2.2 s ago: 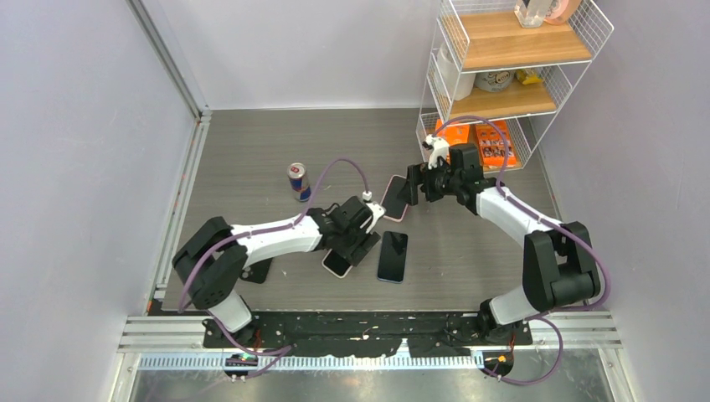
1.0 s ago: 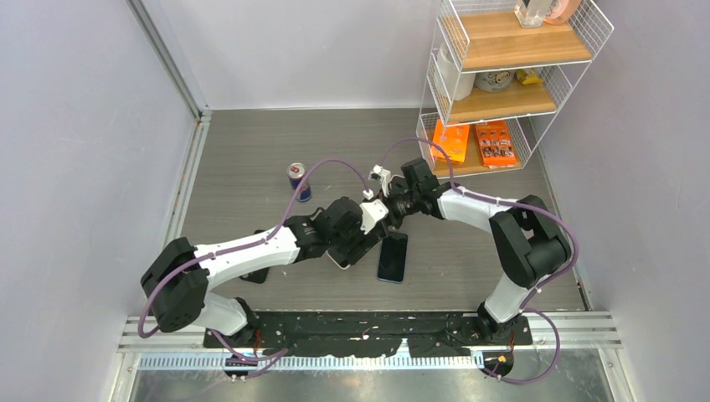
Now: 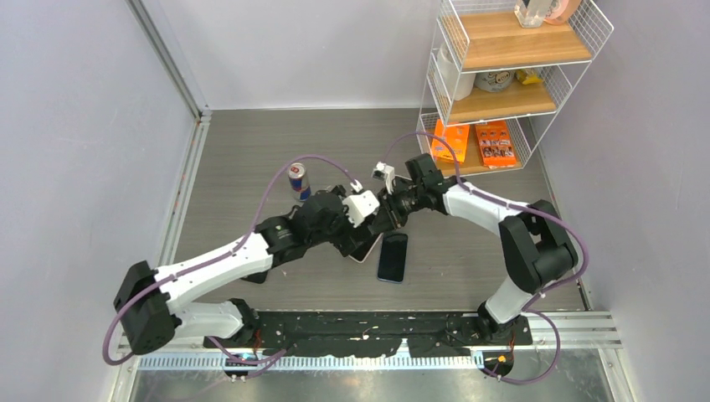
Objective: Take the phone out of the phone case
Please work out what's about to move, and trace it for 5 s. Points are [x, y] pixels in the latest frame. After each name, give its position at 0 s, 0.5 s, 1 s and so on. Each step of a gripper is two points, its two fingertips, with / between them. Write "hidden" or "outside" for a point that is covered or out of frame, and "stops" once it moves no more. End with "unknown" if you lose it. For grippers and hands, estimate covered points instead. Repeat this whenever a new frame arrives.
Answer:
dark teal smartphone: [367, 239] [375, 212] [376, 220] [375, 213] [376, 210] [378, 215] [375, 225] [373, 226] stops
cream phone case: [367, 239] [375, 212] [376, 220] [375, 213] [376, 210] [378, 215] [375, 224] [373, 225] stops
robot's left gripper: [343, 209]/[361, 235] [329, 198]/[345, 230] [342, 204]/[349, 241] [361, 211]/[363, 239] [369, 219]/[369, 230] [369, 229]/[369, 233] [364, 236]/[365, 240] [360, 234]/[361, 238] [359, 235]/[360, 239] [357, 236]/[357, 240] [351, 232]/[351, 236]
robot's right gripper: [371, 231]/[372, 229] [386, 212]/[387, 208] [390, 219]/[390, 214] [385, 210]/[384, 205] [385, 210]/[384, 206] [389, 223]/[386, 198] [385, 214]/[382, 185] [383, 212]/[381, 197] [381, 207]/[381, 203] [382, 213]/[381, 210] [379, 214]/[378, 210]

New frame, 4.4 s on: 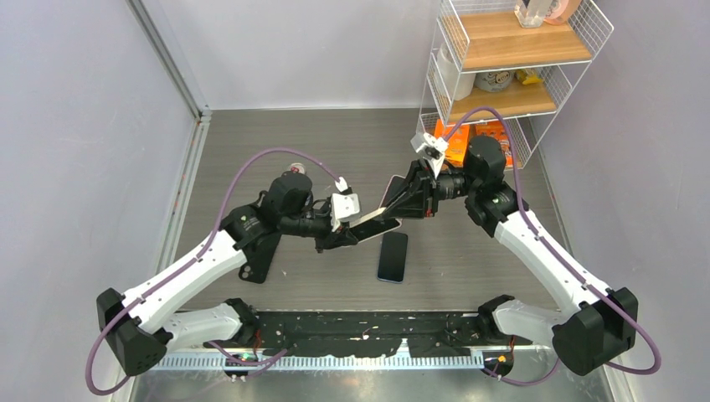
dark teal smartphone: [371, 228] [369, 225] [367, 223] [364, 223] [366, 229] [368, 239] [361, 232] [360, 219] [362, 212] [367, 216] [367, 216]
cream phone case: [371, 227] [369, 223] [367, 222] [364, 223] [366, 229] [368, 239] [361, 232] [360, 219] [362, 211] [367, 215] [367, 215]
robot's left gripper: [358, 237]/[358, 241] [351, 232]/[352, 236] [347, 230]/[348, 235] [345, 230]/[346, 234] [341, 228]/[342, 232] [351, 237]/[351, 241] [343, 233]/[344, 238] [337, 216]/[338, 220] [353, 229]/[353, 233] stops
robot's right gripper: [382, 213]/[381, 209] [379, 214]/[378, 210] [378, 216]/[376, 212] [377, 218]/[375, 214] [375, 216]/[373, 213] [370, 205]/[370, 205] [382, 201]/[388, 185] [395, 211]/[403, 181] [396, 224]/[393, 192] [392, 228]/[387, 201] [389, 224]/[385, 203]

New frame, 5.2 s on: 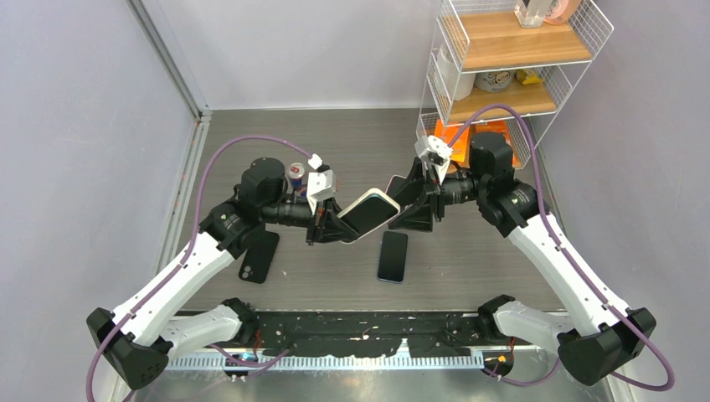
dark teal smartphone: [367, 215] [368, 214] [367, 213] [364, 225] [362, 236] [362, 242] [362, 245] [362, 248] [362, 251] [360, 265] [357, 282]
cream phone case: [367, 214] [368, 213] [367, 212] [364, 224] [362, 235] [362, 241] [362, 244] [362, 247] [362, 250] [360, 264] [357, 282]
robot's left gripper: [358, 229]/[359, 234] [359, 228]/[359, 232] [359, 227]/[359, 231] [353, 238]/[352, 243] [351, 247]/[349, 252] [350, 251]/[349, 257] [350, 253]/[347, 260] [349, 254]/[346, 262] [349, 256]/[346, 264] [350, 258]/[346, 265] [344, 277]/[341, 281]
robot's right gripper: [389, 225]/[385, 206] [387, 223]/[384, 208] [385, 217]/[384, 212] [383, 232]/[382, 226] [383, 247]/[380, 240] [384, 253]/[381, 246] [384, 256]/[381, 248] [384, 258]/[381, 250] [385, 261]/[381, 253] [387, 264]/[383, 256] [390, 259]/[389, 258]

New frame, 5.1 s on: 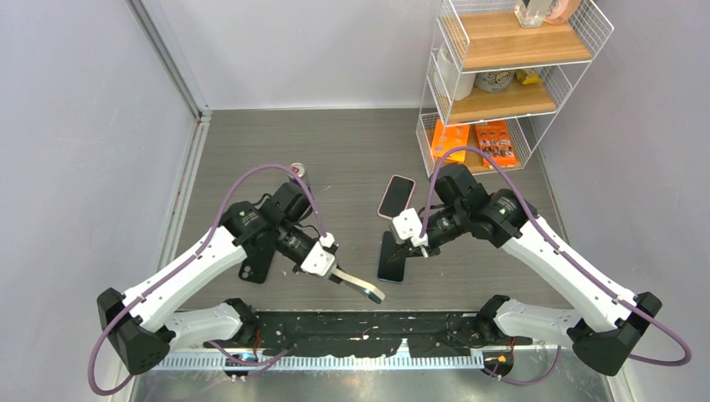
dark teal smartphone: [356, 284] [360, 249] [364, 238] [363, 235] stops
cream phone case: [356, 284] [360, 248] [364, 237] [363, 233] stops
robot's left gripper: [344, 278]/[341, 281] [347, 251]/[346, 255] [351, 243]/[350, 247] stops
robot's right gripper: [390, 258]/[389, 257] [399, 257]/[394, 238] [398, 251]/[395, 234] [399, 252]/[395, 235] [397, 250]/[393, 233] [394, 250]/[390, 233] [396, 248]/[392, 232] [396, 248]/[392, 232] [396, 247]/[393, 231] [395, 245]/[392, 230] [391, 240]/[389, 225]

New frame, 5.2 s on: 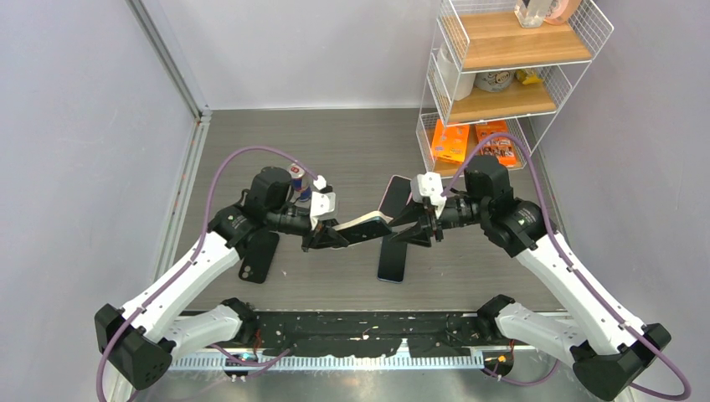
robot's left gripper: [350, 239]/[350, 243] [350, 239]/[350, 243] [348, 244]/[348, 248] [349, 246]/[349, 250] [351, 238]/[351, 242] [353, 236]/[354, 240] [358, 221]/[358, 249] [367, 196]/[371, 223] [376, 198]/[384, 217] [378, 199]/[387, 216] [384, 209]/[389, 222]
robot's right gripper: [390, 239]/[388, 224] [387, 237]/[386, 224] [386, 240]/[384, 228] [383, 243]/[381, 230] [381, 240]/[379, 228] [377, 232]/[376, 228] [383, 234]/[383, 230] [385, 236]/[384, 232] stops

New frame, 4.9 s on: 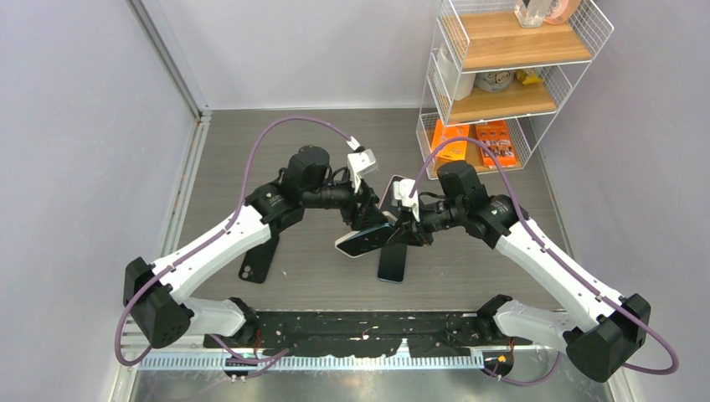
dark teal smartphone: [366, 240] [372, 236] [377, 232] [379, 227] [379, 227] [379, 231] [381, 233] [386, 237] [387, 241] [376, 248] [365, 255]
cream phone case: [365, 234] [359, 236] [344, 241] [315, 251] [302, 252] stops
robot's left gripper: [381, 203]/[389, 221] [389, 222]/[390, 223] [347, 224]/[349, 225] [315, 231]/[317, 231] [298, 231]/[300, 231] [292, 235]/[298, 233] [286, 234]/[301, 230] [296, 225]/[321, 228] [302, 219]/[327, 231] [295, 211]/[320, 229] [292, 209]/[317, 228]
robot's right gripper: [388, 240]/[388, 236] [391, 240]/[391, 236] [398, 227]/[399, 223] [400, 230]/[400, 226] [400, 231]/[401, 227] [400, 234]/[400, 230] [401, 237]/[402, 233] [406, 239]/[407, 236] [408, 242]/[408, 239] [394, 242]/[393, 240] [378, 248]/[378, 246]

